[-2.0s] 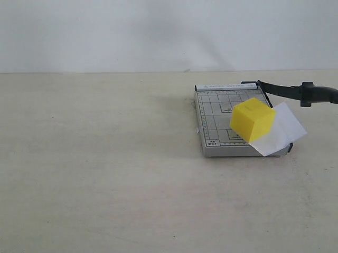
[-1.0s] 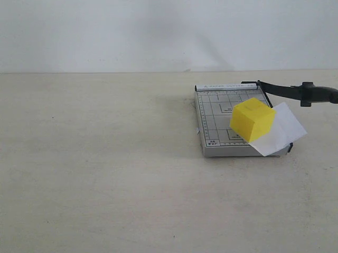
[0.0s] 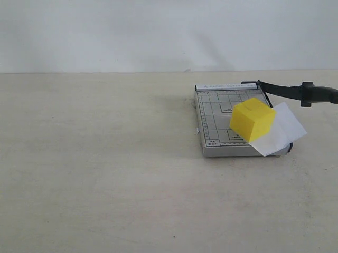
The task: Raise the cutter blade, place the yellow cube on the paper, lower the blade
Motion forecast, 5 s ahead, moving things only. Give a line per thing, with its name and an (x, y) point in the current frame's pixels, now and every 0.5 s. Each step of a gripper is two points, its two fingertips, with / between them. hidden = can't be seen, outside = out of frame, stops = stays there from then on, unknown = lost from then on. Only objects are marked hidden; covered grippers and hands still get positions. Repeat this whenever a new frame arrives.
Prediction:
black cutter blade arm: (303, 93) (303, 93) (303, 93) (303, 93) (303, 93) (302, 103) (300, 118) stops
robot's right gripper: outside outside (333, 81)/outside (328, 90)/outside (334, 89)/outside (331, 111)/outside (327, 181)/outside (318, 190)/outside (329, 151)/outside (335, 95)/outside outside

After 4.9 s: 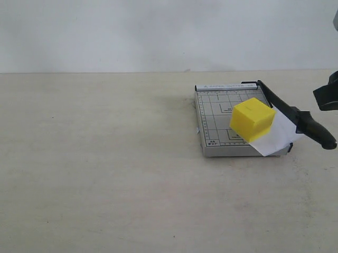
black cutter blade arm: (300, 119) (300, 119) (300, 119) (300, 119) (296, 137) stops
robot's right gripper: outside (330, 106)/outside (319, 129)/outside (328, 127)/outside (320, 154)/(334, 152) (314, 163)/(327, 162) (303, 153)/(334, 148) (310, 109)/outside outside outside outside

